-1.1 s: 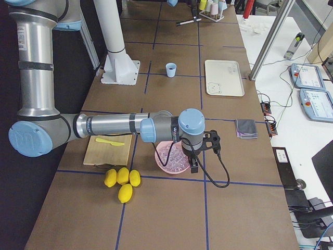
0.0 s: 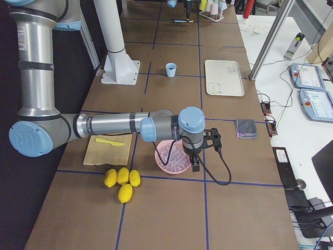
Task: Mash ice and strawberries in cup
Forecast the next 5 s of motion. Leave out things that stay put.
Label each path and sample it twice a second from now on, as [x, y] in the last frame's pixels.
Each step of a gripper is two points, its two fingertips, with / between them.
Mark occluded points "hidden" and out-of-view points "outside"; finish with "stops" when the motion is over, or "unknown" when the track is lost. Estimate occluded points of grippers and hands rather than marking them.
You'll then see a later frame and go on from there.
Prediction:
robot's left gripper: [187, 22]/[187, 23] [186, 21]/[186, 22] [185, 21]/[185, 22] [185, 21]/[185, 22] [185, 21]/[185, 22] [186, 20]/[185, 22] [187, 16]/[186, 20] [189, 10]/[188, 14] outside/[190, 2] outside outside
robot's right gripper: [191, 149]/[195, 168] [191, 149]/[195, 168] [191, 149]/[194, 168] [191, 149]/[194, 168] [191, 149]/[194, 168] [191, 149]/[195, 167] [192, 148]/[196, 167] [192, 148]/[195, 166] [191, 148]/[194, 167] [190, 150]/[193, 168] [186, 154]/[188, 173]

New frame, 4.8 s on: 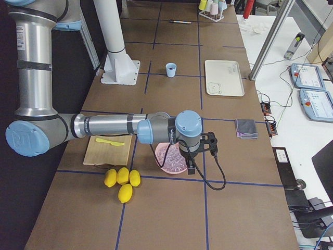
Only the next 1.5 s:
robot's right gripper: [188, 151]/[191, 170] [184, 159]/[185, 178] stops

